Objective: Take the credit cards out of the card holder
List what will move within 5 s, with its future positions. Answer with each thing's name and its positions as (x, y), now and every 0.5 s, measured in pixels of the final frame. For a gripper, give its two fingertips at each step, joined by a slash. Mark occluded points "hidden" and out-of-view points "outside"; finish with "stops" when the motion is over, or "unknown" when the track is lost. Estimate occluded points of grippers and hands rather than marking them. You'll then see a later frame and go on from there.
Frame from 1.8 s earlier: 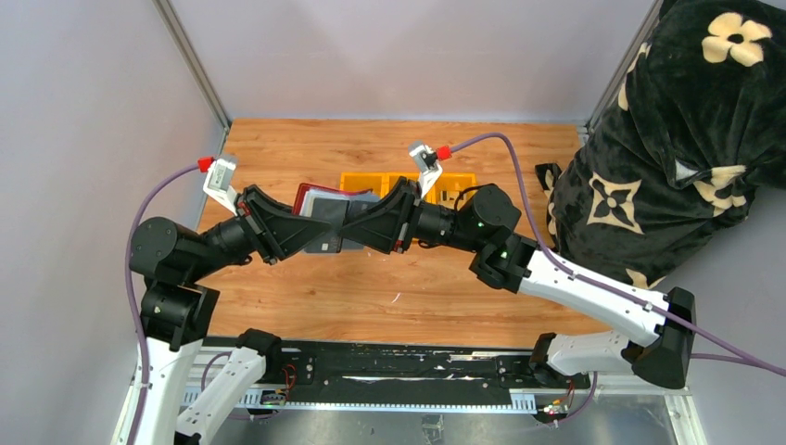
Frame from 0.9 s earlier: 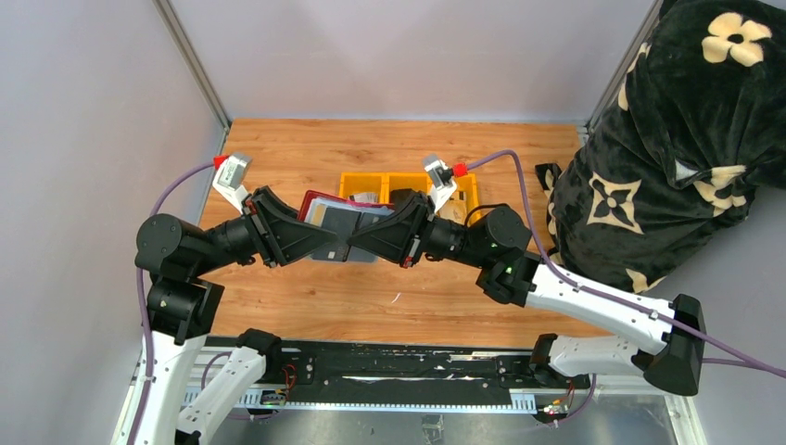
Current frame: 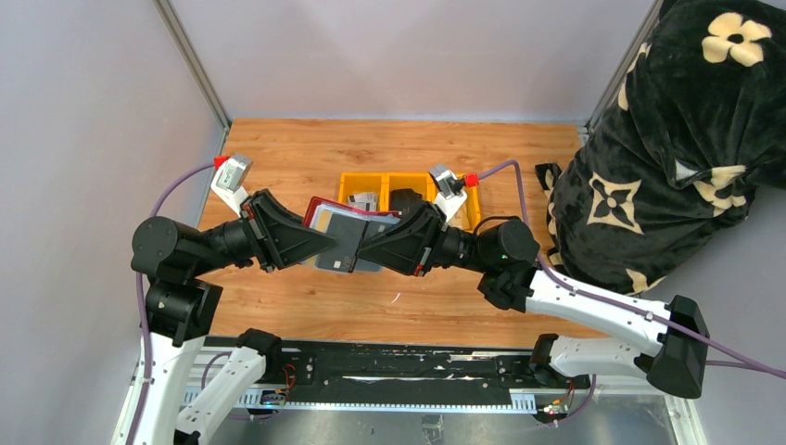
red card holder with grey sleeves: (351, 235) (350, 234) (351, 234) (350, 232) (347, 233) (343, 236) (340, 239) (337, 243) (342, 251) (345, 258) (343, 261)
black credit card: (343, 242) (341, 241) (353, 242) (351, 240) (359, 234) (375, 225) (391, 215) (405, 207) (405, 207) (405, 207) hidden
gold credit card with black stripe: (335, 238) (333, 237) (333, 237) (331, 235) (329, 235) (326, 238) (323, 241) (321, 244) (324, 251) (326, 257) (325, 260)
robot's left gripper: (337, 234)/(337, 236) (335, 232)/(335, 235) (335, 232)/(335, 234) (334, 227)/(334, 229) (332, 227)/(332, 230) (326, 221)/(327, 224) (324, 231)/(326, 234) (323, 240)/(324, 244) (324, 245)/(325, 249) (328, 256)/(329, 260) (328, 259)/(328, 263)
robot's right gripper: (358, 250)/(357, 247) (353, 249)/(353, 249) (367, 249)/(367, 249) (355, 253)/(352, 244) (365, 248)/(365, 248) (417, 219)/(417, 219) (411, 198)/(411, 198) (402, 203)/(406, 203) (383, 173)/(408, 170) (365, 252)/(363, 223) (344, 272)/(340, 254)

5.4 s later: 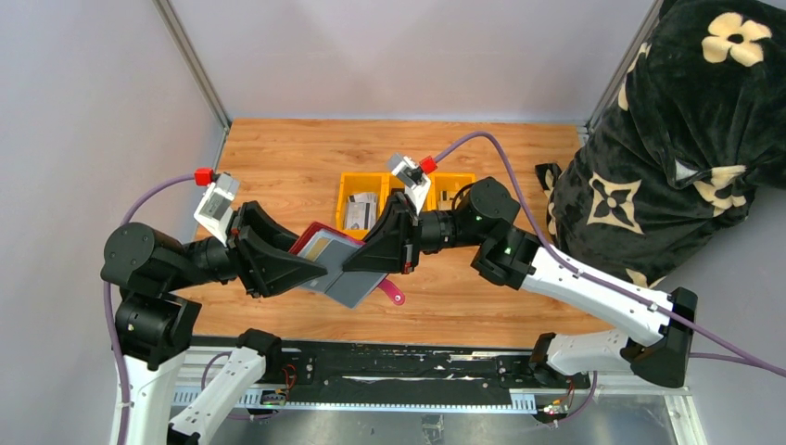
robot's left gripper: (327, 251)/(327, 265) (329, 252)/(328, 260) (327, 245)/(325, 260) (323, 245)/(324, 253) (322, 245)/(322, 247) (330, 270)/(330, 275) (322, 262)/(322, 264) (323, 257)/(323, 258) (330, 251)/(329, 264) (333, 263)/(332, 266) (334, 250)/(334, 251)
robot's right gripper: (342, 263)/(342, 262) (346, 262)/(346, 261) (348, 265)/(348, 264) (348, 265)/(348, 264) (350, 272)/(350, 271) (347, 277)/(347, 276) (377, 285)/(370, 245) (353, 266)/(355, 230) (359, 270)/(358, 268) (359, 278)/(358, 275) (398, 246)/(399, 222)

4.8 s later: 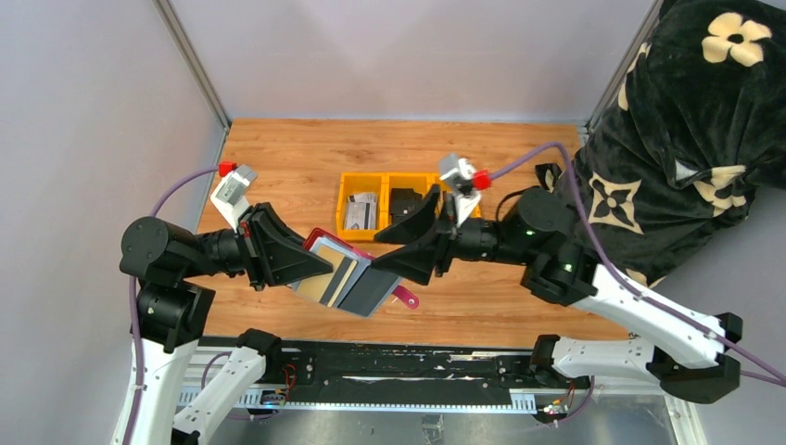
red card holder with grey sleeves: (346, 273) (345, 253) (342, 247) (335, 241) (331, 238) (334, 241) (336, 241) (338, 234) (340, 226) (339, 223) (334, 219)
gold credit card with black stripe: (327, 275) (328, 256) (324, 249) (316, 245) (312, 243) (318, 245) (323, 245) (325, 237) (329, 227) stops
robot's left gripper: (334, 260)/(333, 261) (333, 239)/(333, 240) (331, 235)/(332, 236) (323, 232)/(323, 233) (320, 228)/(321, 231) (328, 233)/(330, 243) (334, 234)/(334, 237) (332, 227)/(333, 229) (339, 239)/(340, 244) (339, 238)/(339, 240) (335, 235)/(335, 237)
robot's right gripper: (371, 261)/(373, 237) (357, 261)/(358, 241) (341, 271)/(342, 253) (330, 262)/(330, 251) (324, 253)/(325, 247) (322, 250)/(322, 250) (338, 259)/(337, 252) (335, 242)/(335, 241) (343, 235)/(343, 235) (348, 237)/(348, 237) (352, 244)/(352, 244)

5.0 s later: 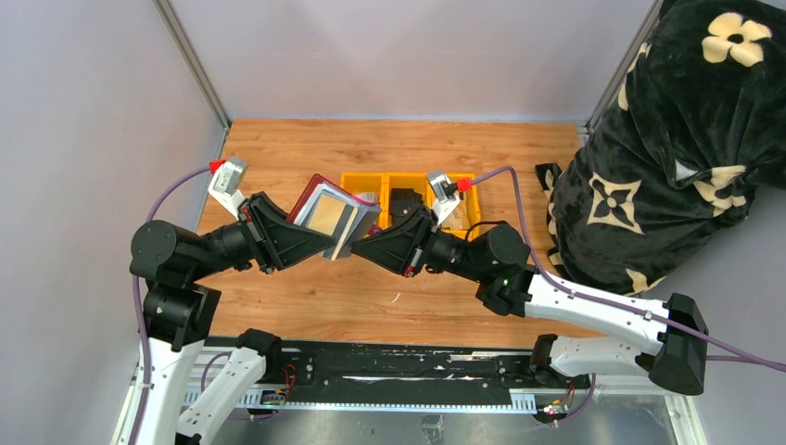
red card holder with grey sleeves: (334, 219) (339, 223) (336, 230) (333, 237) (332, 230) (331, 223) (333, 233) (338, 250) (344, 272) (351, 285) (340, 246)
gold credit card with black stripe: (329, 226) (329, 226) (322, 224) (316, 222) (324, 220) (333, 218) (336, 230) (336, 247) (332, 266) (334, 277) (325, 249)
robot's left gripper: (335, 235)/(335, 237) (335, 236)/(335, 238) (333, 237)/(333, 239) (336, 242)/(337, 252) (334, 240)/(335, 248) (330, 236)/(330, 237) (329, 247)/(329, 247) (330, 251)/(330, 266) (330, 258)/(330, 281) (338, 284)/(338, 286) (333, 245)/(334, 247)
robot's right gripper: (352, 245)/(352, 244) (353, 249)/(352, 241) (342, 242)/(340, 233) (330, 236)/(330, 236) (342, 233)/(342, 233) (356, 239)/(356, 232) (374, 239)/(381, 212) (349, 244)/(349, 242) (345, 269)/(345, 268) (344, 285)/(343, 277) (376, 244)/(382, 222)

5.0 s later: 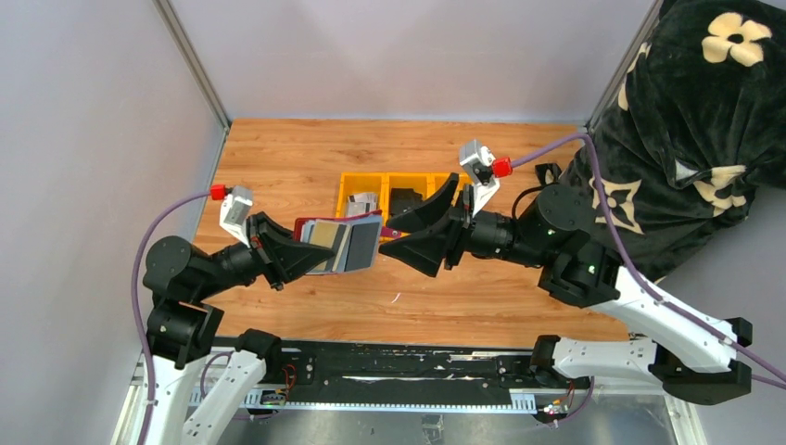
red card holder with grey sleeves: (339, 243) (325, 237) (322, 239) (324, 245) (327, 248) (330, 250) (334, 248) (334, 244) (330, 248) (325, 241) (326, 237)
gold credit card with black stripe: (324, 247) (316, 242) (312, 246) (312, 253) (315, 256) (320, 262) (326, 265) (326, 262) (319, 264) (307, 260) (309, 253)
robot's left gripper: (333, 244)/(334, 246) (325, 240)/(326, 242) (325, 243)/(326, 244) (327, 249)/(327, 259) (331, 252)/(331, 255) (331, 248)/(332, 257) (335, 248)/(335, 251) (335, 246)/(335, 248) (332, 247)/(332, 250) (329, 238)/(329, 245) (331, 228)/(332, 234)
robot's right gripper: (376, 244)/(381, 222) (334, 255)/(338, 243) (330, 243)/(331, 235) (327, 231)/(327, 229) (332, 240)/(331, 235) (322, 242)/(322, 242) (342, 249)/(342, 249) (344, 260)/(342, 251) (336, 275)/(333, 264) (326, 265)/(324, 256) (316, 254)/(315, 250)

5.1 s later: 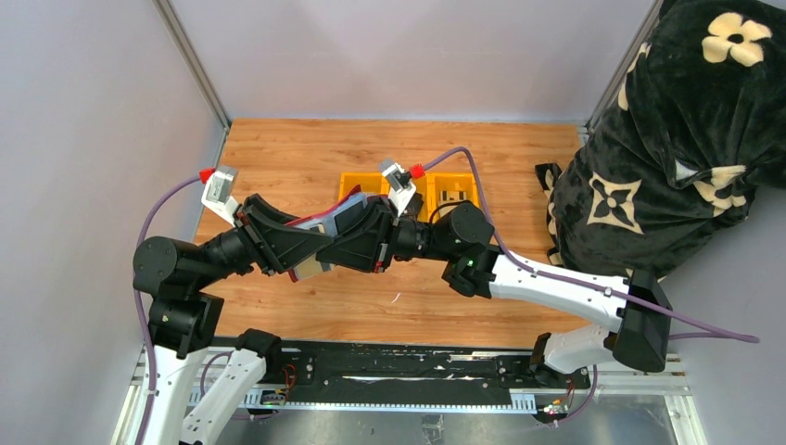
red card holder with grey sleeves: (327, 236) (332, 244) (335, 244) (339, 248) (336, 245) (322, 235) (327, 251) (333, 269) (332, 270) (330, 270) (332, 245)
gold credit card with black stripe: (309, 252) (322, 262) (333, 258) (344, 255) (351, 254) (393, 217) (440, 199) (454, 208) stops
robot's left gripper: (332, 229)/(332, 235) (331, 234)/(330, 240) (332, 236)/(332, 242) (335, 235)/(335, 236) (332, 235)/(332, 237) (317, 221)/(318, 223) (325, 239)/(326, 242) (328, 259)/(328, 261) (326, 261)/(326, 264) (324, 261)/(324, 264) (323, 238)/(323, 240)
robot's right gripper: (316, 254)/(316, 251) (330, 260)/(329, 258) (340, 251)/(340, 251) (348, 249)/(348, 249) (358, 247)/(358, 247) (406, 212)/(406, 212) (443, 182)/(443, 182) (457, 203)/(457, 203) (450, 204)/(451, 204) (447, 191)/(468, 194) (406, 193)/(413, 183)

